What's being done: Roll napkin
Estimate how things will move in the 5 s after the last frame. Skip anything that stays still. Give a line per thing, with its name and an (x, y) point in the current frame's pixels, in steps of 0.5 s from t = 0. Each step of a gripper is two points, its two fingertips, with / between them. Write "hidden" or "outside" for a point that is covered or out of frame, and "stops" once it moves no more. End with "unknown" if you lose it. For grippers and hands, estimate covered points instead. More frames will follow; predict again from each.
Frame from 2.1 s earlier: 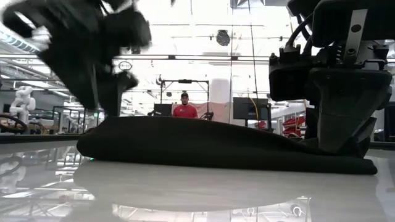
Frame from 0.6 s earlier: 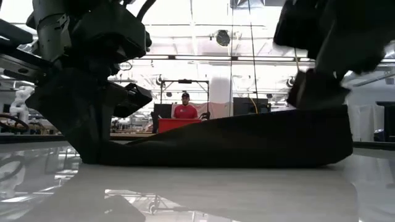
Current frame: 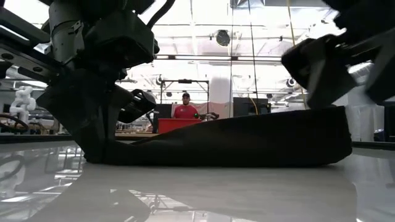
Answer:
black cloth napkin: (226, 142) (210, 149) (201, 152) (215, 141) (227, 132) (215, 143) (210, 143) (207, 141) (206, 142) (202, 142) (202, 144)
robot's left gripper: (105, 162)/(104, 162) (96, 162)/(94, 162) (90, 162)/(88, 161) (43, 123)/(41, 122) (94, 111)/(94, 110) (78, 145)/(77, 144) (81, 150)/(72, 135) (81, 112)/(46, 99) (92, 91)/(59, 90) (91, 73)/(54, 72) (107, 134)/(54, 145)
robot's right gripper: (362, 100)/(311, 110) (315, 155)/(286, 147) (306, 176)/(289, 170) (333, 110)/(332, 111) (357, 136)/(357, 138) (323, 153)/(323, 154) (335, 172)/(335, 173) (318, 164)/(318, 165) (308, 155)/(309, 157) (307, 154)/(308, 155) (301, 152)/(302, 154)

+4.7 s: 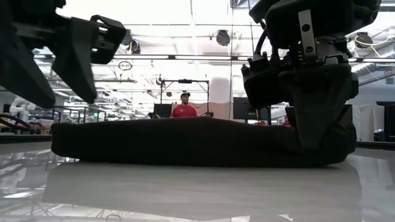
black cloth napkin: (202, 142) (201, 145) (222, 131) (226, 133) (206, 132) (178, 129) (167, 128) (162, 127) (173, 123) (179, 130) (178, 142)
robot's left gripper: (101, 90)/(64, 92) (111, 146)/(74, 155) (100, 153)/(98, 153) (97, 128)/(97, 128) (114, 103)/(113, 102) (85, 91)/(84, 89) (77, 89)/(77, 88) (84, 76)/(83, 74) (38, 81)/(37, 79) outside outside
robot's right gripper: (306, 153)/(306, 155) (301, 152)/(301, 153) (295, 85)/(291, 109) outside/(334, 71) (381, 125)/(321, 122) (315, 155)/(288, 137) (304, 138)/(273, 116) (300, 165)/(279, 147) (333, 177)/(329, 177) (334, 67)/(332, 70) (347, 147)/(346, 149)

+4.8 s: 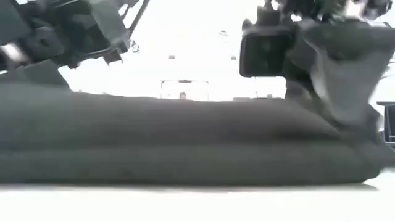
black cloth napkin: (176, 141) (181, 143) (185, 146) (186, 150) (188, 150) (189, 148) (191, 146) (191, 148) (190, 151) (182, 155) (179, 154)
robot's left gripper: outside outside (33, 72)/outside (3, 79)/outside (20, 161)/outside (4, 185)/outside outside outside outside outside outside
robot's right gripper: (335, 128)/(333, 130) (336, 156)/(335, 158) (331, 157)/(330, 160) (331, 157)/(330, 160) (323, 159)/(322, 162) (319, 146)/(316, 156) outside/(315, 115) (358, 40)/(291, 65) (375, 103)/(291, 106) (354, 172)/(286, 148) (299, 190)/(280, 182)

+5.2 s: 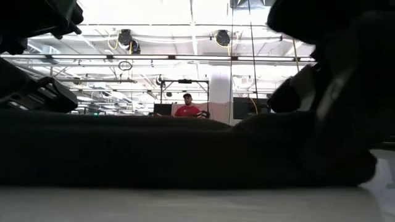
black cloth napkin: (180, 152) (168, 142) (160, 140) (156, 145) (145, 144) (135, 143) (141, 151) (150, 150) (156, 149) (155, 153) (173, 152)
robot's left gripper: outside outside outside outside outside (18, 79)/outside outside outside (16, 184)/outside (31, 184)/outside (111, 168)/(85, 167)
robot's right gripper: (306, 177)/(302, 177) (275, 104)/(275, 109) (286, 142)/(286, 147) (276, 168)/(277, 172) (253, 165)/(255, 168) (243, 160)/(246, 163) (242, 144)/(250, 157) (242, 36)/(236, 76) (251, 49)/(225, 77) (227, 143)/(215, 149) (250, 171)/(244, 172)

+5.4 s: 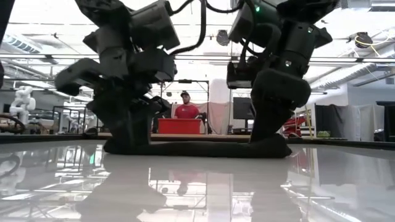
black cloth napkin: (199, 149) (197, 145) (197, 145) (194, 145) (190, 145) (189, 146) (190, 145) (192, 144) stops
robot's left gripper: (135, 159)/(119, 158) (141, 152)/(126, 149) (141, 151)/(127, 149) (134, 152)/(119, 149) (133, 152)/(117, 149) (133, 153)/(118, 149) (139, 140)/(125, 135) (149, 98)/(127, 85) (138, 109)/(115, 105) (128, 135)/(103, 141) (133, 140)/(122, 145)
robot's right gripper: (258, 158)/(257, 155) (255, 111)/(252, 113) (274, 120)/(256, 118) (262, 141)/(250, 134) (266, 142)/(248, 131) (271, 157)/(259, 149) (261, 154)/(260, 153) (267, 157)/(266, 157) stops

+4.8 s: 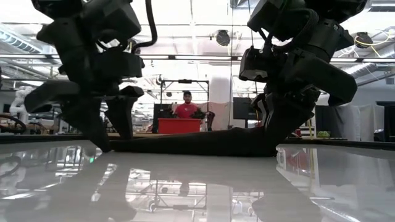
black cloth napkin: (194, 144) (190, 140) (197, 126) (207, 137) (204, 139) (198, 138) (195, 138) (188, 140) (176, 143) (174, 144) (173, 145)
robot's left gripper: (133, 139)/(114, 147) (115, 145)/(114, 145) (87, 105)/(85, 103) (99, 126)/(99, 124) (98, 138)/(98, 136) (97, 143)/(97, 141) (94, 145)/(94, 143) (93, 145)/(93, 143) (98, 138)/(96, 130) (107, 114)/(95, 93) (117, 107)/(92, 107)
robot's right gripper: (266, 157)/(265, 157) (270, 155)/(269, 155) (295, 105)/(294, 106) (319, 151)/(317, 155) (320, 123)/(312, 138) (341, 48)/(302, 73) (304, 85)/(271, 93) (278, 129)/(257, 127) (262, 146)/(248, 143) (257, 161)/(246, 159) (252, 159)/(243, 159)

